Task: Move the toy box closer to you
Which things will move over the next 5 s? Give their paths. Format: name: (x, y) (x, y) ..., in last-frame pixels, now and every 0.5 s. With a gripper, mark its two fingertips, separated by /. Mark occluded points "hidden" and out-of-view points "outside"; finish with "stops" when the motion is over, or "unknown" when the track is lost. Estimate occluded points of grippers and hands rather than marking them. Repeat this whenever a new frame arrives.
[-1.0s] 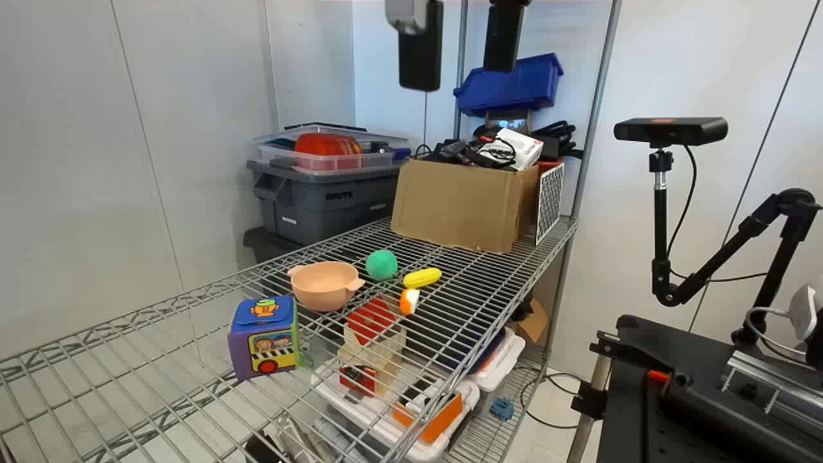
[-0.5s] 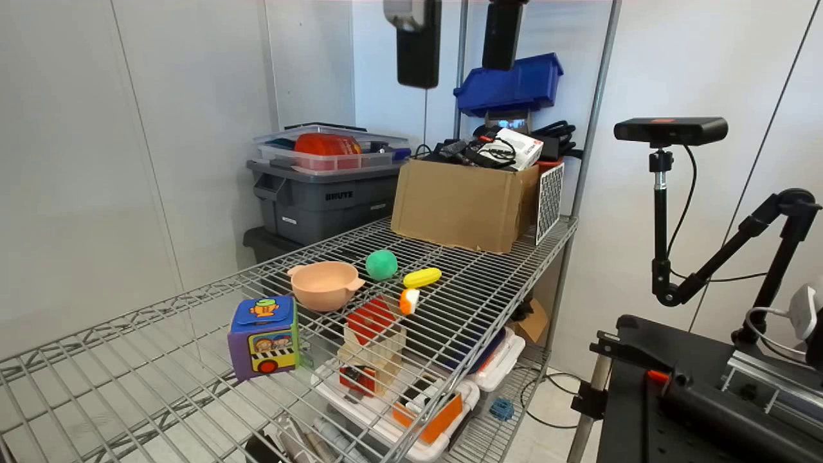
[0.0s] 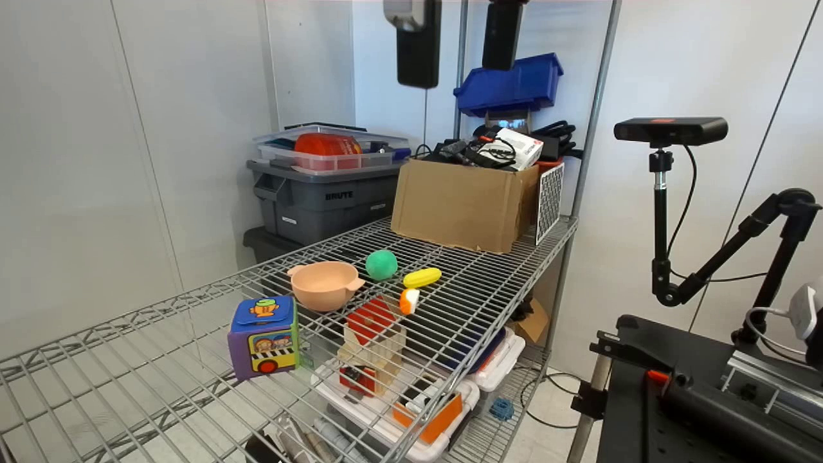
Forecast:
colorful toy box: (264, 337) (264, 337) (264, 337) (264, 337) (264, 337) (252, 338) (243, 325) (245, 312) stops
gripper: (494, 65)/(422, 81) (496, 68)/(424, 84) (446, 143)/(364, 147) (382, 236)/(308, 233) (333, 274)/(266, 271) (288, 335)/(216, 341) (267, 339)/(218, 343) (251, 333)/(243, 334) (247, 322)/(229, 325) (265, 257)/(209, 255) (308, 249)/(256, 246)

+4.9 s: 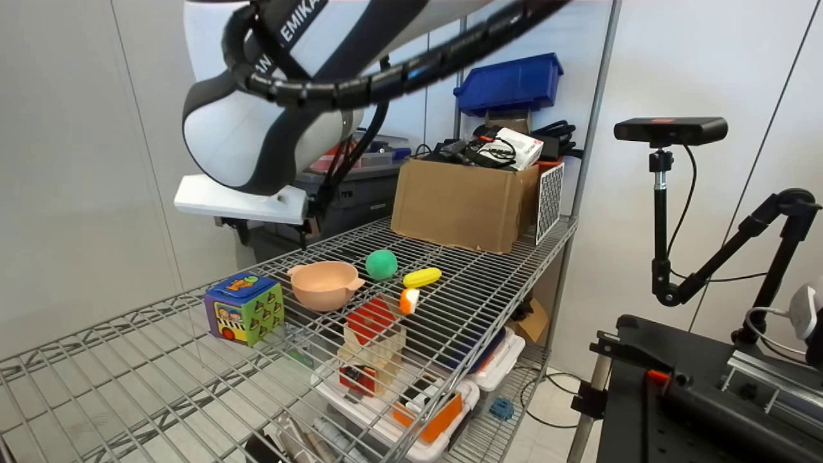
colorful toy box: (244, 309) (241, 311) (225, 320) (222, 322) (223, 327) (221, 328) (236, 334) (269, 350) (302, 366) (323, 376) (306, 368)
gripper: (302, 244)/(248, 239) (326, 278)/(276, 282) (317, 287)/(264, 294) (273, 275)/(213, 275) (257, 321)/(192, 324) (247, 329)/(213, 330) (250, 325)/(250, 325) (300, 332)/(300, 332) (345, 341)/(345, 341) (373, 345)/(372, 345) (367, 317)/(339, 339)

